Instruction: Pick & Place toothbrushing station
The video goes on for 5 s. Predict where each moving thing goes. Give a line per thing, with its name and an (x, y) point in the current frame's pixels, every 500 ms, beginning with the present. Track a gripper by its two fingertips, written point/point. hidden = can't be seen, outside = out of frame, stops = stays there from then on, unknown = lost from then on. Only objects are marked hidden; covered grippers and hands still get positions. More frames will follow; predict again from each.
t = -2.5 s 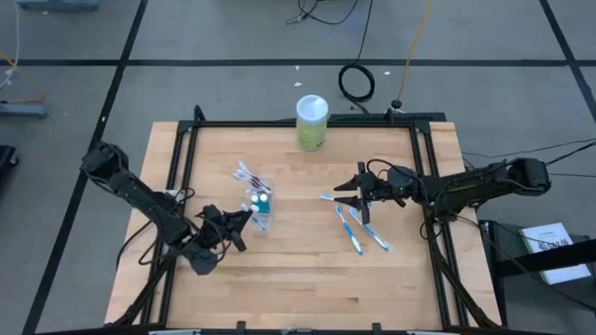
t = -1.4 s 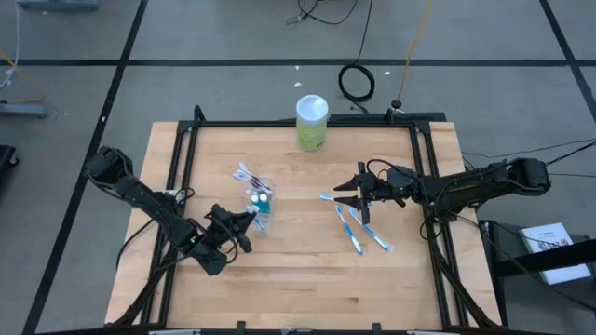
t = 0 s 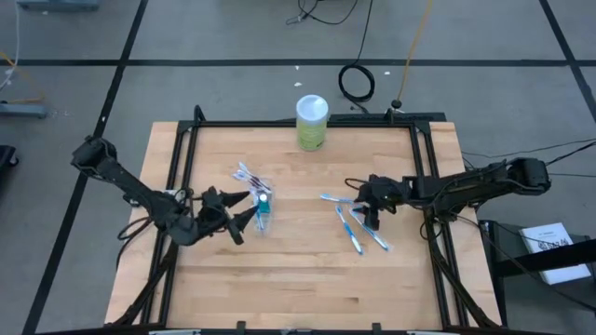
blue and white toothbrush: (369, 229) (366, 232) (362, 235) (353, 226) (341, 208) (337, 204) (335, 205) (334, 205) (333, 203) (326, 199) (313, 212)
blue and white toothbrush: (349, 230) (347, 232) (344, 234) (342, 237) stops
robot's left gripper: (250, 193)/(259, 206) (256, 179)/(266, 192) (262, 176)/(271, 188) (262, 177)/(271, 189) (263, 178)/(272, 190) (289, 188)/(294, 205) (316, 187)/(321, 206) (323, 188)/(326, 206) (325, 190)/(326, 201) (324, 195)/(324, 196) (290, 189)/(290, 189)
robot's right gripper: (352, 210)/(353, 202) (367, 232)/(368, 225) (374, 231)/(376, 224) (366, 222)/(366, 221) (334, 208)/(334, 208) (330, 205)/(329, 204) (328, 206)/(328, 205) (328, 206)/(328, 205) (327, 204)/(327, 203) (327, 205)/(327, 201) (333, 200)/(333, 191)

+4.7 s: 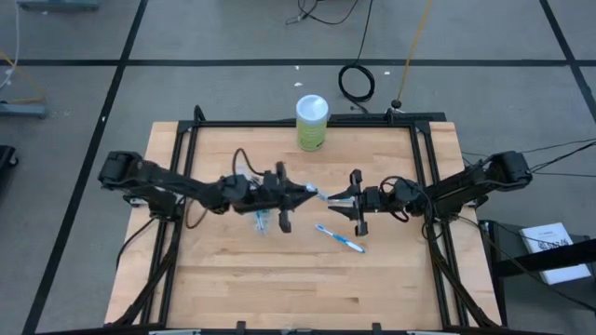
blue and white toothbrush: (322, 196) (307, 222) (292, 248) (277, 274) (267, 256) (257, 239) (250, 224) (248, 216) stops
robot's left gripper: (317, 190)/(317, 190) (265, 189)/(265, 189) (277, 247)/(277, 248) (274, 275)/(274, 276) (267, 275)/(267, 275) (281, 266)/(281, 267) (253, 219)/(253, 219) (242, 202)/(242, 203) (243, 199)/(243, 199) (245, 202)/(245, 202) (249, 205)/(250, 206)
robot's right gripper: (328, 207)/(327, 199) (342, 185)/(344, 177) (348, 176)/(351, 169) (349, 183)/(352, 176) (369, 194)/(368, 187) (370, 188)/(371, 181) stops

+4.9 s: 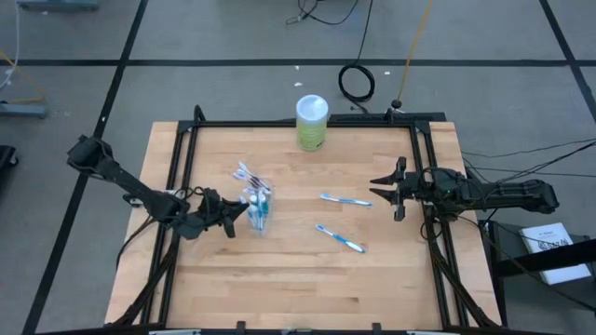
blue and white toothbrush: (250, 213) (251, 214) (254, 214) (259, 214) (264, 212) stops
blue and white toothbrush: (346, 200) (346, 200) (346, 200) (346, 200) (346, 200) (346, 200) (345, 202) (343, 204) (336, 200) (329, 192) (333, 175)
robot's left gripper: (248, 205)/(248, 205) (249, 205)/(250, 207) (248, 201)/(252, 210) (241, 189)/(244, 201) (237, 182)/(240, 194) (234, 175)/(239, 186) stops
robot's right gripper: (370, 188)/(371, 182) (370, 188)/(371, 182) (370, 188)/(371, 182) (370, 188)/(370, 182) (357, 198)/(358, 189) (352, 206)/(354, 195) (350, 207)/(351, 199) (351, 206)/(351, 204) (342, 201)/(342, 200) (337, 191)/(337, 190) (346, 173)/(346, 172)

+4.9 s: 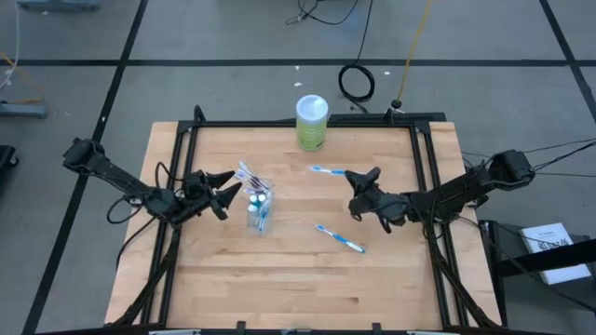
blue and white toothbrush: (335, 172) (326, 189) (323, 210) (343, 245) (348, 248) (322, 211) (320, 205) (318, 199) stops
robot's left gripper: (235, 173)/(242, 183) (235, 173)/(242, 183) (235, 173)/(242, 183) (235, 173)/(242, 183) (235, 173)/(242, 183) (235, 173)/(242, 183) (235, 173)/(242, 183) (233, 166)/(240, 174) (258, 181)/(262, 193) (308, 185)/(313, 203) (322, 191)/(325, 208)
robot's right gripper: (346, 173)/(346, 172) (335, 183)/(335, 182) (326, 210)/(326, 209) (349, 244)/(348, 243) (351, 247)/(350, 246) (326, 204)/(325, 203) stops

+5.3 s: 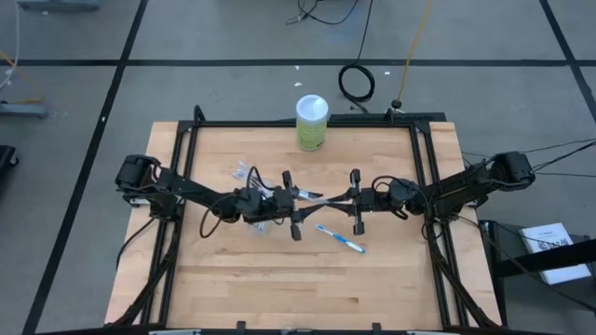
blue and white toothbrush: (318, 199) (302, 198) (266, 196) (248, 211) (257, 209) (259, 212) (262, 215) (266, 218) stops
robot's left gripper: (323, 196)/(324, 204) (316, 191)/(316, 192) (269, 195)/(269, 195) (250, 203)/(250, 203) (256, 208)/(256, 208) (259, 209)/(259, 209) (257, 206)/(263, 210) (252, 195)/(265, 204) (250, 177)/(263, 189) (251, 167)/(265, 179) (252, 168)/(266, 179)
robot's right gripper: (326, 202)/(326, 200) (325, 203)/(325, 198) (325, 206)/(325, 196) (325, 203)/(325, 194) (325, 203)/(325, 194) (325, 203)/(325, 194) (325, 203)/(325, 194) (325, 203)/(325, 194) (324, 219)/(324, 209) (339, 243)/(339, 230) (339, 242)/(340, 234)

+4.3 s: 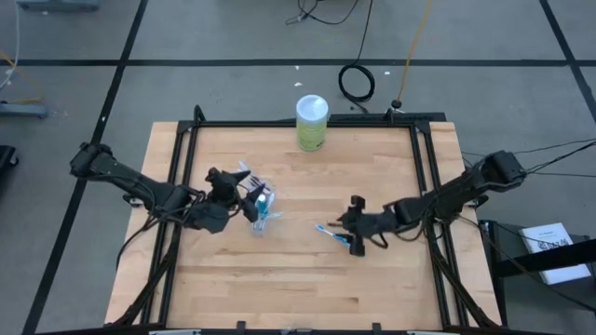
blue and white toothbrush: (340, 238) (338, 241) (336, 237) (335, 211) (332, 188) (336, 210) (352, 223) (370, 233) (350, 219) (335, 208) (333, 206)
robot's left gripper: (251, 171)/(265, 183) (251, 166)/(265, 177) (254, 171)/(267, 182) (254, 171)/(267, 183) (252, 170)/(266, 182) (253, 167)/(267, 177) (255, 169)/(269, 179) (256, 169)/(270, 179) (281, 180)/(291, 194) (317, 193)/(321, 212) (332, 197)/(334, 217)
robot's right gripper: (335, 232)/(336, 220) (339, 245)/(340, 233) (339, 236)/(339, 235) (334, 210)/(334, 210) (332, 185)/(332, 185) (333, 209)/(333, 208) (359, 233)/(358, 232) (381, 247)/(381, 246) (343, 221)/(343, 221) (334, 207)/(334, 206) (333, 205)/(333, 205)

